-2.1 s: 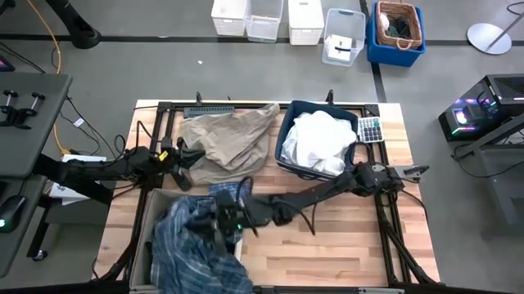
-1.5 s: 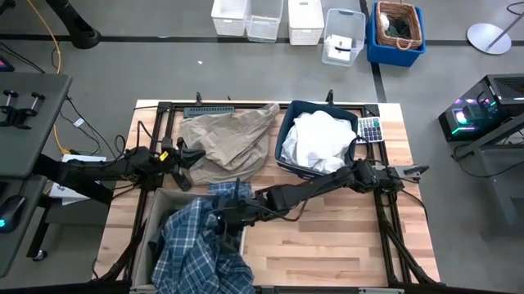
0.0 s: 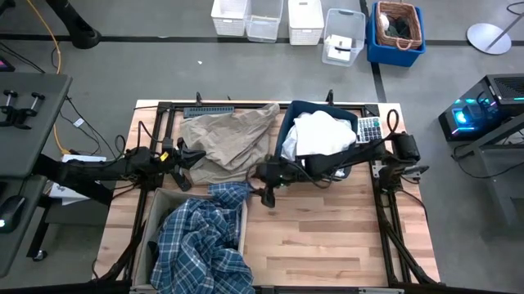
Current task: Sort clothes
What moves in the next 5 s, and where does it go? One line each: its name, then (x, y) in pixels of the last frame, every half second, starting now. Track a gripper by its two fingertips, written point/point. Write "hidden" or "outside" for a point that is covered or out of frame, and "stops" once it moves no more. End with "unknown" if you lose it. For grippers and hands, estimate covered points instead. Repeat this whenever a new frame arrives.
blue plaid shirt: (201, 243) (201, 243) (201, 243) (203, 234) (201, 244) (200, 245) (228, 245) (263, 243) (261, 244) (264, 244) (266, 244)
grey fabric bin: (192, 241) (192, 241) (192, 241) (192, 241) (192, 241) (192, 241) (217, 235) (249, 226) (251, 224) stops
right gripper: (247, 172)/(248, 193) (247, 178)/(248, 199) (245, 186)/(246, 193) (237, 153)/(237, 157) (230, 188)/(231, 191) (210, 209)/(210, 213) (224, 205)/(225, 209) (239, 207)/(241, 211) (239, 220)/(241, 223) (240, 219)/(242, 222) (246, 222)/(248, 225)

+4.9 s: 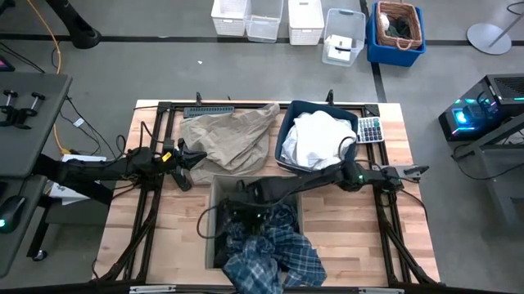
blue plaid shirt: (266, 244) (266, 244) (266, 243) (265, 243) (265, 243) (259, 237) stops
right gripper: (241, 219)/(243, 222) (266, 234)/(268, 238) (292, 249)/(293, 253) (318, 265)/(318, 269) (312, 256)/(313, 261) (282, 210)/(283, 214) (252, 212)/(254, 215) (246, 205)/(248, 211) (249, 189)/(255, 201) (267, 217)/(269, 242) (259, 247)/(261, 266)

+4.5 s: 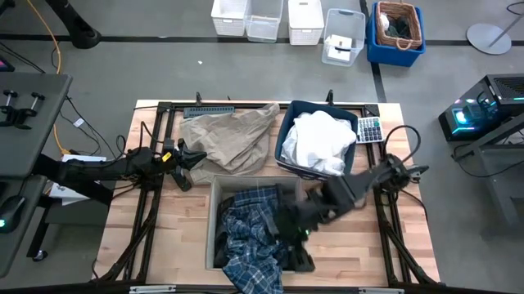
blue plaid shirt: (258, 237) (258, 237) (258, 232) (256, 212) (259, 229) (260, 229) (260, 229) (241, 233) (224, 237) (213, 239) (213, 239)
grey fabric bin: (255, 224) (255, 224) (255, 224) (255, 224) (255, 224) (257, 224) (257, 224) (237, 230) (220, 234) (208, 237) (208, 237)
right gripper: (267, 217)/(269, 242) (259, 247)/(261, 266) (259, 217)/(261, 227) (258, 171)/(260, 176) (250, 221)/(251, 225) (251, 194)/(253, 209) (306, 178)/(308, 187) (286, 205)/(287, 211) (262, 170)/(262, 180) (246, 128)/(245, 144) (244, 135)/(246, 151)

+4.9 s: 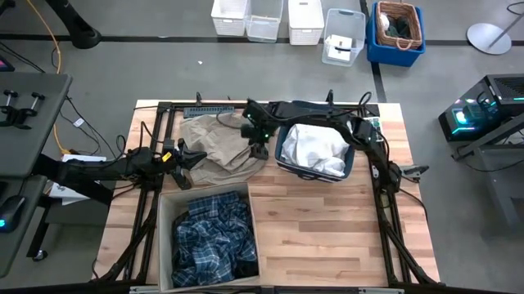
beige garment: (228, 145) (227, 145) (222, 140) (255, 139) (287, 138) (307, 137) (308, 135) stops
right gripper: (245, 131)/(246, 150) (242, 150)/(242, 154) (237, 132)/(237, 136) (264, 139)/(265, 143) (291, 146)/(292, 150) (308, 150)/(309, 154) (309, 148)/(310, 152) (309, 147)/(310, 151) (303, 147)/(304, 154) (296, 148)/(298, 157) (305, 155)/(306, 163)

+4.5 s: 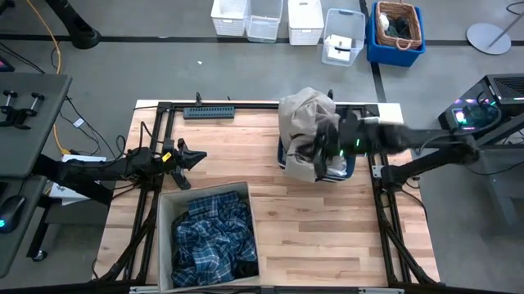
right gripper: (296, 148)/(298, 157) (305, 155)/(306, 163) (314, 163)/(314, 170) (323, 171)/(323, 176) (322, 175)/(322, 179) (322, 179)/(322, 182) stops

